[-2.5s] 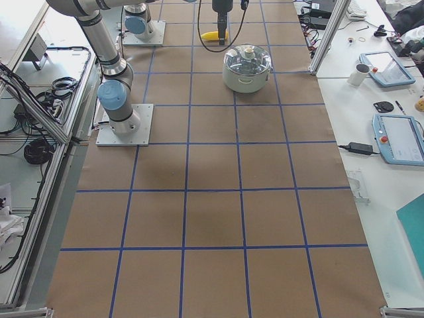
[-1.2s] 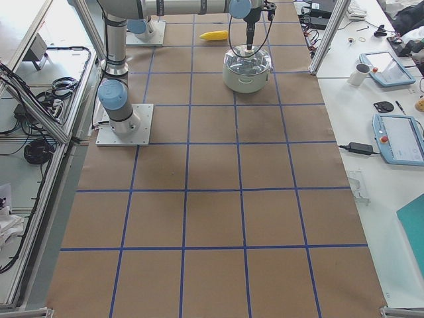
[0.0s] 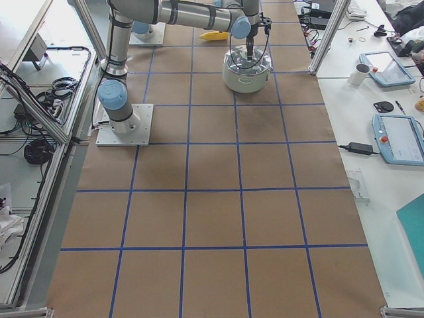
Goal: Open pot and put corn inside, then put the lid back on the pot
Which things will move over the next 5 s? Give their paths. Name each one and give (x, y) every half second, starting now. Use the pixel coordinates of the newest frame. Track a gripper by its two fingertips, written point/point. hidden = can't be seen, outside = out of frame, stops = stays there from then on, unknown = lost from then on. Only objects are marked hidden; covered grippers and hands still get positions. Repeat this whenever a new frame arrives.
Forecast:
glass pot lid: (247, 58) (247, 57) (246, 49) (233, 44) (227, 45) (227, 49) (227, 52) stops
yellow corn cob: (214, 36) (214, 36) (214, 36) (215, 34) (223, 32) (236, 32) (249, 32) (253, 42) (256, 52) (254, 58) (252, 64)
robot's left gripper: (217, 28)/(220, 36) (214, 33)/(217, 41) (218, 38)/(220, 45) (218, 40)/(219, 43) (218, 35)/(219, 38) (231, 25)/(233, 28) (253, 34)/(254, 36) (259, 52)/(260, 55) (260, 55)/(261, 58) (257, 57)/(259, 61) (259, 51)/(261, 58)
robot's right gripper: (250, 51)/(250, 61) (250, 54)/(250, 60) (250, 47)/(250, 53) (236, 33)/(237, 39) (229, 40)/(230, 47) (229, 43)/(231, 50) stops

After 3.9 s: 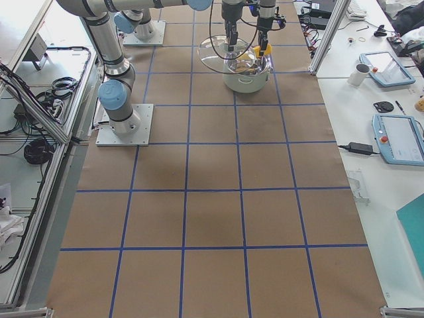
glass pot lid: (227, 53) (227, 53) (227, 53) (231, 52) (243, 50) (249, 52) (249, 54) (247, 57) stops
yellow corn cob: (256, 52) (254, 58) (252, 63) (250, 68) stops
robot's left gripper: (261, 55)/(262, 58) (257, 57)/(258, 61) (259, 53)/(261, 60) (255, 35)/(257, 42) (245, 6)/(245, 13) outside outside/(228, 1) stops
robot's right gripper: (229, 45)/(231, 52) (229, 44)/(231, 51) (229, 44)/(231, 51) (232, 44)/(234, 51) (248, 45)/(251, 51) (252, 46)/(253, 51) (249, 50)/(250, 56) stops

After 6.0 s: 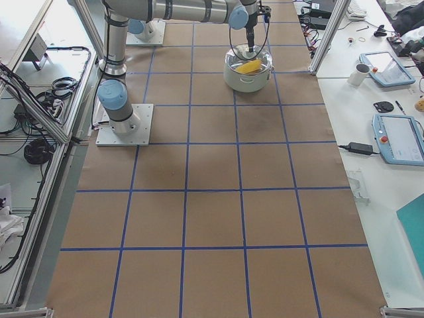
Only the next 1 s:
robot's right gripper: (250, 42)/(251, 53) (231, 28)/(231, 39) (231, 35)/(230, 47)

